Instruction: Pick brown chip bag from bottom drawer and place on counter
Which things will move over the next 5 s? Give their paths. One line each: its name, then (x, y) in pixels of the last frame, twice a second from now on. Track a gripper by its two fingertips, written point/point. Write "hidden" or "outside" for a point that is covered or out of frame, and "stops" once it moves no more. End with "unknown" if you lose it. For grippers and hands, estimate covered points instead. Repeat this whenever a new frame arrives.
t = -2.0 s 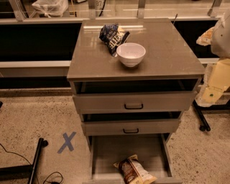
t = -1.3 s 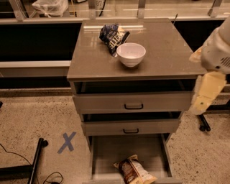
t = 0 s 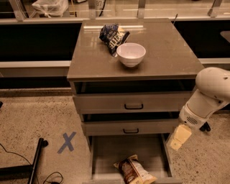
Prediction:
robot gripper: (172, 148)/(181, 113) (173, 158)/(184, 128) (170, 161)/(181, 134) (165, 161)/(176, 137) (155, 162)/(165, 142) (148, 163)/(156, 146) (145, 165)/(152, 149) (141, 169)/(148, 155) (138, 173)/(141, 162) (137, 174)/(139, 167) (141, 174)/(142, 168)

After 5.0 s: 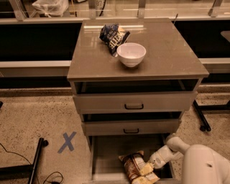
brown chip bag: (138, 170) (145, 171) (153, 173) (162, 171) (168, 163) (175, 155) (181, 145) (180, 136) (173, 121) (166, 106) (166, 87)
robot gripper: (141, 174)/(142, 168) (149, 177)/(150, 170) (162, 181)/(161, 174) (173, 182)/(172, 174) (181, 178)/(181, 166) (190, 173)/(190, 157) (198, 165)/(198, 147) (198, 154)/(198, 136) (192, 138)/(193, 120) (186, 122)/(187, 104) (184, 102)/(187, 84)

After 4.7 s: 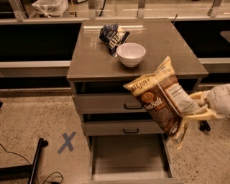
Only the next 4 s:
brown chip bag: (164, 101) (167, 80) (170, 58) (173, 44) (179, 45) (183, 45) (180, 49) (176, 53) (176, 55)
robot gripper: (184, 117)/(185, 99) (184, 94)/(187, 77) (184, 70)/(189, 55) (185, 54)/(191, 41) (187, 53)/(193, 42) (188, 51)/(195, 43) (185, 51)/(193, 43) (184, 53)/(193, 43) (187, 56)/(199, 39)

